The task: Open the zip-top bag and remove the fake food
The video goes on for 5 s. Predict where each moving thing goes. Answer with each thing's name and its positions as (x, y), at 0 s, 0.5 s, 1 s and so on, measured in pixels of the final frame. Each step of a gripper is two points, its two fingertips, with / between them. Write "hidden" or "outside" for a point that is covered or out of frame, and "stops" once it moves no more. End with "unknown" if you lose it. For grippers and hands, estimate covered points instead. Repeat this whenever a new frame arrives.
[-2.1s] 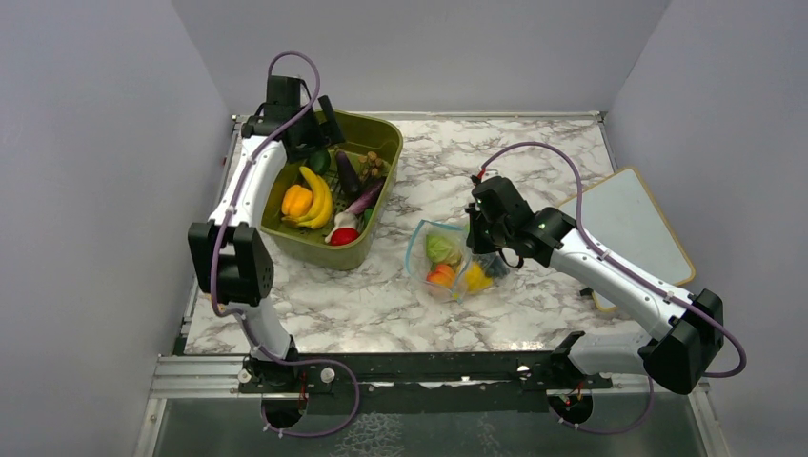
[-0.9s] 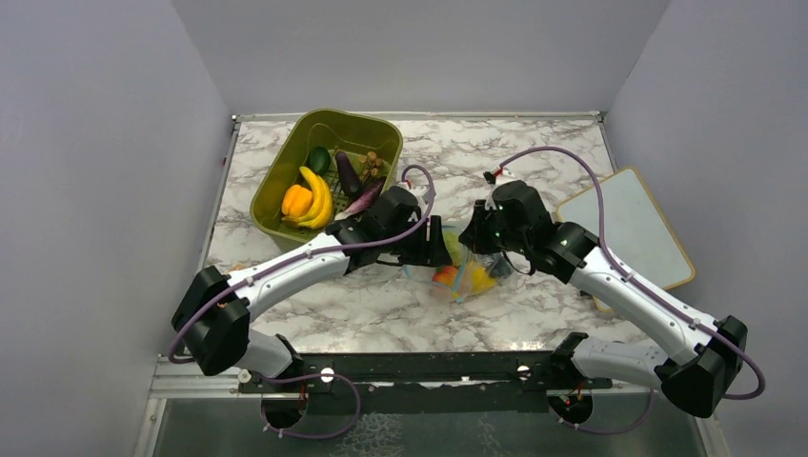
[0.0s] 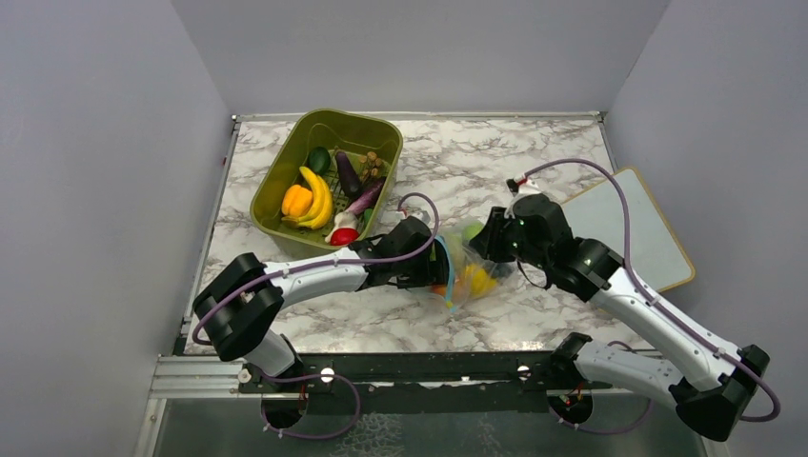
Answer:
robot's left gripper: (427, 284)/(454, 281) (430, 284)/(454, 280) (434, 286)/(458, 283) (437, 288)/(457, 288) (427, 288)/(448, 290) (420, 296)/(454, 302) (418, 290)/(453, 295) (427, 280)/(454, 281) stops
robot's right gripper: (471, 242)/(477, 242) (480, 283)/(485, 284) (469, 291)/(474, 291) (473, 285)/(481, 286) (485, 276)/(494, 276) (485, 275)/(495, 276) (479, 261)/(509, 267) (477, 265)/(504, 271) (465, 275)/(492, 279) (454, 268)/(471, 269) (447, 252)/(456, 251)

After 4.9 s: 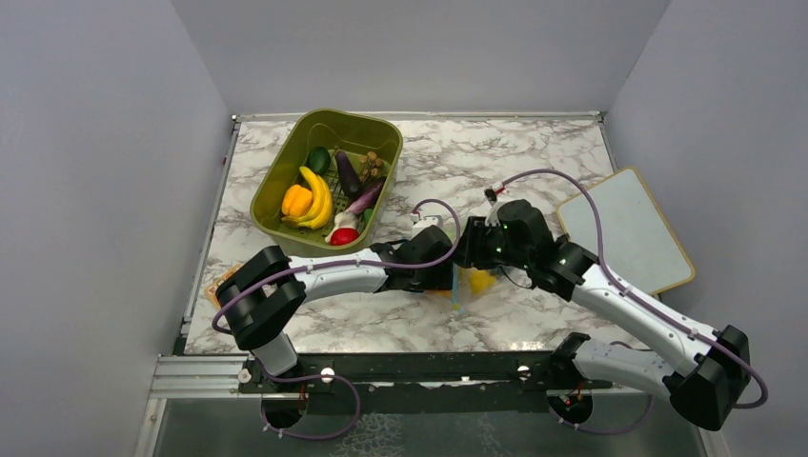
clear zip-top bag: (471, 263) (471, 263) (471, 263) (468, 263) (466, 264) (463, 264) (458, 264) stops
orange-red peach: (438, 287) (438, 287) (438, 287) (437, 286) (438, 287) (438, 286) (421, 249) (399, 202) hidden (359, 242) (365, 237)
olive green bin of toy produce: (327, 187) (327, 187) (327, 187) (327, 187) (327, 187) (327, 187) (327, 187) (327, 187) (327, 187) (334, 197) (341, 207)
robot's left gripper: (428, 282)/(452, 283) (428, 282)/(452, 283) (428, 282)/(452, 283) (425, 283)/(449, 284) (428, 283)/(452, 285) (427, 280)/(451, 283) (421, 268)/(445, 271) (386, 200)/(413, 198) (328, 204)/(352, 196) (342, 240)/(365, 231) (365, 260)/(389, 253)
robot's right gripper: (447, 255)/(458, 254) (449, 252)/(456, 251) (453, 248)/(458, 248) (456, 248)/(459, 248) (462, 269)/(465, 269) stops

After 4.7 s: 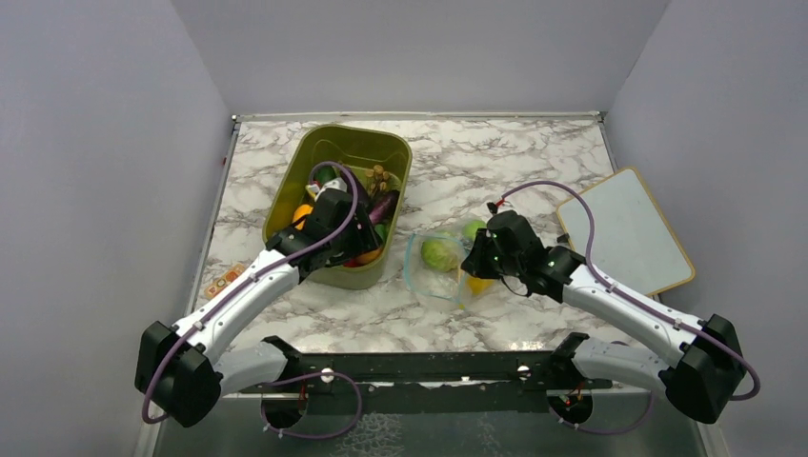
orange-red peach: (366, 252) (364, 226) (362, 200) (364, 189) (368, 182) (369, 180) stops
robot's left gripper: (357, 250)/(380, 242) (357, 239)/(382, 233) (343, 193)/(368, 187) (351, 180)/(373, 174) (344, 187)/(376, 178) (355, 174)/(376, 167) (380, 203)/(404, 200) (433, 260)/(453, 264) (435, 264)/(445, 265) (430, 264)/(436, 264) (428, 261)/(450, 261)

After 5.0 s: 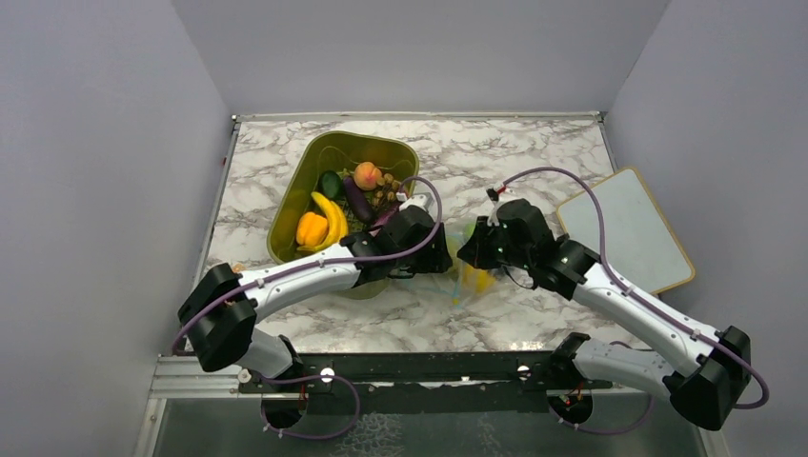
pale green cabbage: (446, 258) (451, 261) (453, 261) (455, 262) (455, 263) (451, 261) (449, 266) (450, 266) (451, 264) (452, 261) (448, 283)
robot's left gripper: (428, 261)/(450, 261) (432, 253)/(461, 252) (431, 256)/(460, 250) (431, 258)/(458, 247) (434, 255)/(444, 251) (433, 258)/(444, 256) (423, 271)/(451, 269) (428, 265)/(463, 258) (437, 263)/(453, 260) (436, 267)/(450, 266) (433, 279)/(457, 284)

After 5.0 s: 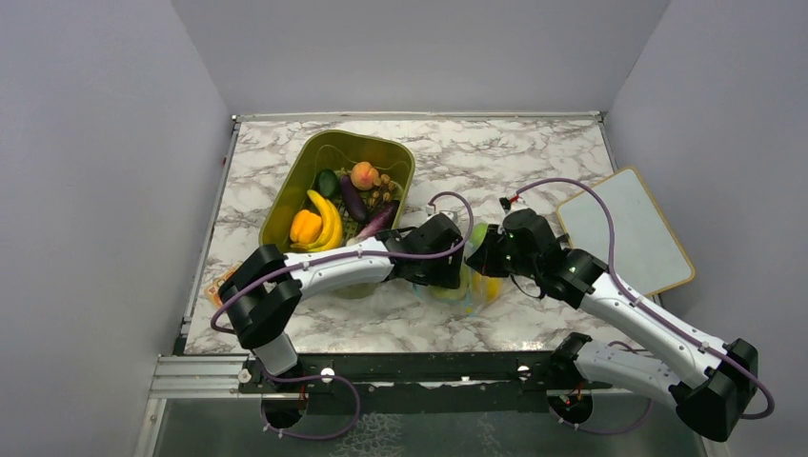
pale green cabbage: (448, 283) (453, 282) (453, 280) (453, 277) (454, 274) (451, 271) (449, 265) stops
robot's left gripper: (433, 279)/(457, 284) (436, 277)/(470, 280) (433, 278)/(462, 278) (435, 272)/(468, 270) (438, 272)/(460, 270) (429, 271)/(464, 269) (430, 265)/(462, 254) (438, 259)/(453, 254) (436, 256)/(453, 252) (437, 266)/(454, 267) (432, 267)/(450, 270)

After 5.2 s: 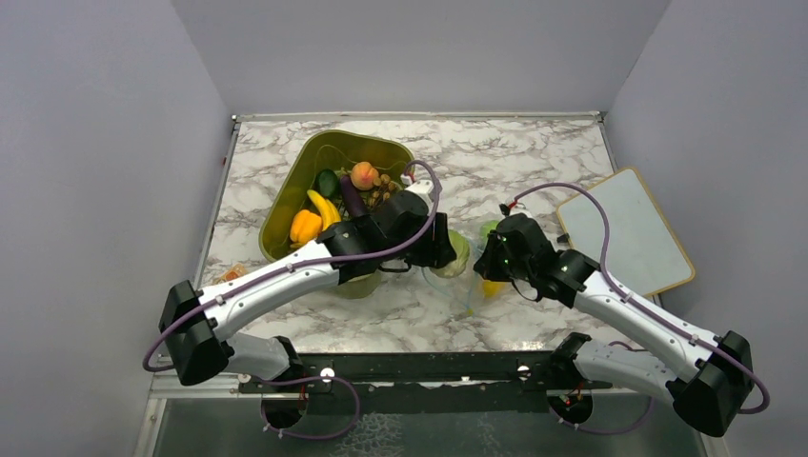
pale green cabbage: (451, 254) (389, 193) (355, 183) (345, 165) (342, 165) stops
robot's left gripper: (435, 250)/(453, 254) (372, 195)/(391, 193) (341, 180)/(359, 177) (323, 171)/(357, 165) (328, 161)/(351, 157) (327, 161)/(354, 155) (327, 143)/(361, 136) (397, 217)/(425, 220) (439, 259)/(461, 260) (449, 265)/(471, 264) (453, 263)/(478, 262)
robot's right gripper: (476, 266)/(477, 266) (476, 265)/(477, 266) (476, 265)/(478, 265) (478, 265)/(479, 265) (478, 265)/(479, 266) (479, 266)/(480, 266) (479, 267)/(481, 267) (479, 266)/(480, 266) (477, 257)/(479, 257) (476, 254)/(479, 255) (495, 240)/(510, 243)

